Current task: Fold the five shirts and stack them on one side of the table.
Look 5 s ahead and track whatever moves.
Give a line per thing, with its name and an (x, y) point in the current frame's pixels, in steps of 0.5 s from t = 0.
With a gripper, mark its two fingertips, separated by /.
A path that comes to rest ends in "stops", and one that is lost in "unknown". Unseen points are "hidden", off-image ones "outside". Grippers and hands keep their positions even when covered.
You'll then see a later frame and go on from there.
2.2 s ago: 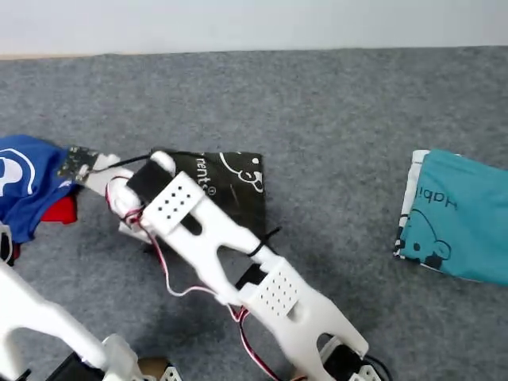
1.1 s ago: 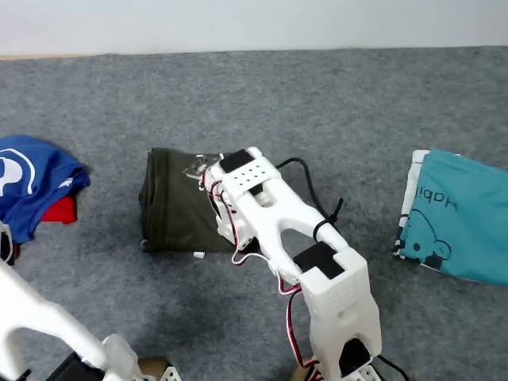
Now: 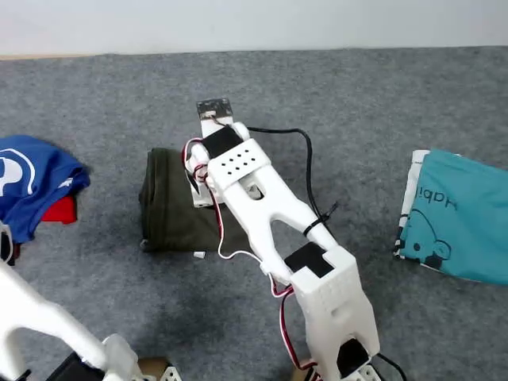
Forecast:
dark green shirt: (203, 201) (204, 203) (205, 205) (236, 204) (281, 194) (297, 185) (294, 181) (294, 181) (294, 181) (318, 181) (356, 182)
right gripper: (203, 195)/(245, 184) (210, 204)/(239, 195) (218, 212)/(233, 207) (261, 199)/(268, 192) (317, 168)/(321, 160) (330, 150)/(345, 144) (319, 141)/(354, 138) (318, 155)/(343, 153) (316, 170)/(332, 169) (336, 172)/(347, 171) (371, 166)/(380, 165)

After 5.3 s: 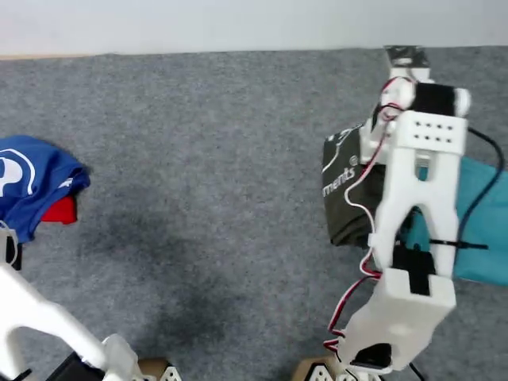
dark green shirt: (379, 182) (412, 177) (440, 206) (450, 208) (457, 213) (458, 215) stops
left gripper: (5, 265)/(16, 268) (4, 265)/(15, 268) (4, 265)/(15, 268) (4, 265)/(15, 268) (4, 265)/(15, 268) (4, 265)/(15, 268) (10, 261)/(21, 263) (13, 258)/(25, 261) stops
right gripper: (391, 162)/(400, 162) (425, 161)/(433, 163) (464, 189)/(472, 193) (483, 204)/(491, 209) (488, 213)/(496, 219) (497, 217)/(505, 228) (493, 229)/(505, 242) (496, 239)/(506, 251) (496, 233)/(506, 245) (494, 228)/(505, 240) (495, 229)/(505, 239)

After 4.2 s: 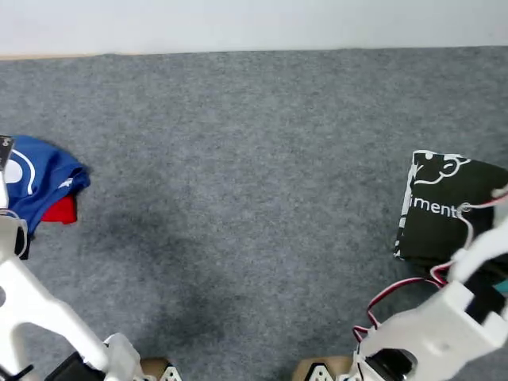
left gripper: (12, 256)/(23, 259) (12, 256)/(24, 259) (13, 256)/(24, 259) (13, 257)/(25, 259) (13, 257)/(25, 260) (13, 257)/(25, 260) (13, 257)/(25, 260) (13, 257)/(25, 260) (3, 247)/(10, 249) (0, 216)/(4, 217) (0, 185)/(3, 186)
right gripper: (494, 227)/(505, 240) (494, 228)/(505, 239) (495, 229)/(505, 239) (493, 238)/(503, 248) (490, 253)/(500, 262) outside outside (495, 250)/(504, 259) (436, 231)/(445, 237) (397, 233)/(406, 236) (379, 238)/(387, 240)

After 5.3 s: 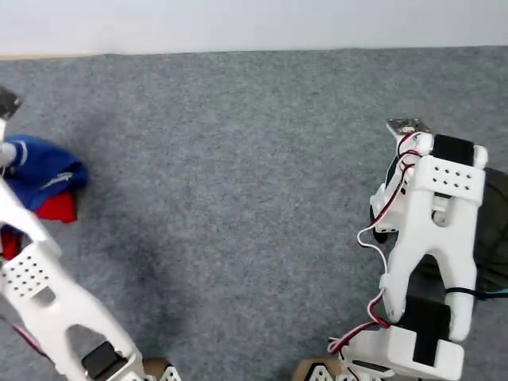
blue shirt: (29, 178) (56, 107) (258, 79) (193, 181) (164, 185) (164, 185) (164, 185) (171, 184) (186, 181) (202, 177) (209, 175)
left gripper: (0, 171)/(4, 173) (46, 79)/(52, 83) (222, 44)/(229, 48) (123, 163)/(141, 171) (32, 160)/(63, 163) (13, 149)/(49, 150) (29, 164)/(62, 166) (50, 175)/(82, 180) (99, 199)/(129, 208) (149, 224)/(177, 236) (172, 235)/(196, 247)
right gripper: (379, 239)/(387, 241) (379, 239)/(387, 241) (383, 233)/(393, 235) (370, 226)/(389, 228) (298, 214)/(325, 203) (247, 195)/(275, 180) (231, 201)/(252, 188) (235, 201)/(247, 193) (255, 183)/(265, 177) (275, 165)/(283, 160) (285, 157)/(292, 153)

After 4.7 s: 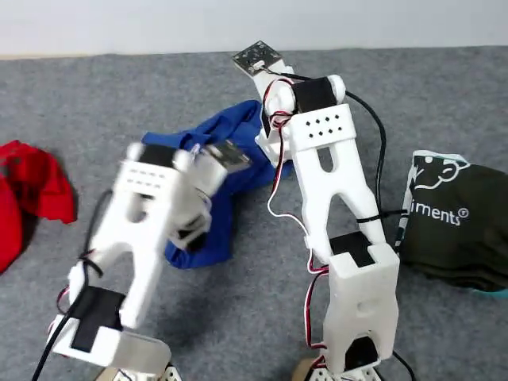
blue shirt: (208, 176) (210, 174) (212, 171) (214, 169) (208, 151) (186, 152) (197, 155) (186, 233) (188, 227) (211, 217) (215, 204)
left gripper: (168, 233)/(196, 248) (175, 236)/(196, 247) (182, 239)/(196, 247) (189, 242)/(195, 246) (113, 169)/(120, 171) (38, 139)/(46, 141) outside outside (36, 152)/(44, 153) (121, 138)/(129, 140) (130, 116)/(137, 118)
right gripper: (283, 157)/(290, 153) (287, 157)/(294, 153) (291, 157)/(298, 153) (294, 157)/(302, 153) (313, 134)/(320, 131) (357, 110)/(366, 108) (393, 105)/(403, 101) (408, 148)/(421, 142) (362, 152)/(372, 147) (334, 133)/(342, 130) (322, 102)/(330, 99)

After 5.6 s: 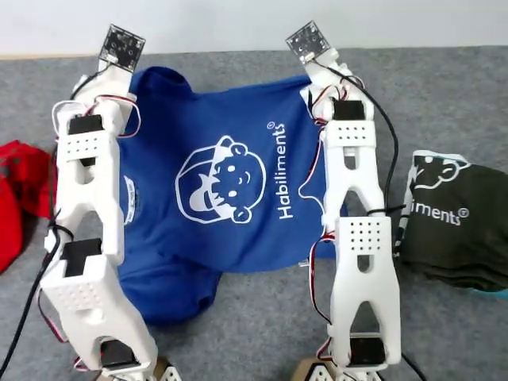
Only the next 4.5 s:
blue shirt: (216, 190) (219, 200) (219, 200) (219, 200) (219, 200) (223, 194) (227, 187) (229, 185) (230, 183) (230, 180)
left gripper: (121, 105)/(129, 107) (97, 101)/(121, 102) (89, 123)/(118, 129) (119, 186)/(143, 198) (127, 208)/(152, 221) (146, 225)/(170, 239) (165, 243)/(189, 257) (185, 271)/(205, 286) (197, 286)/(210, 297) (197, 281)/(203, 285)
right gripper: (314, 95)/(322, 92) (320, 103)/(339, 95) (336, 121)/(360, 110) (322, 148)/(349, 137) (310, 216)/(333, 202) (312, 189)/(328, 179) (315, 162)/(323, 156) (326, 157)/(333, 152) (334, 155)/(342, 150) (335, 152)/(344, 147)

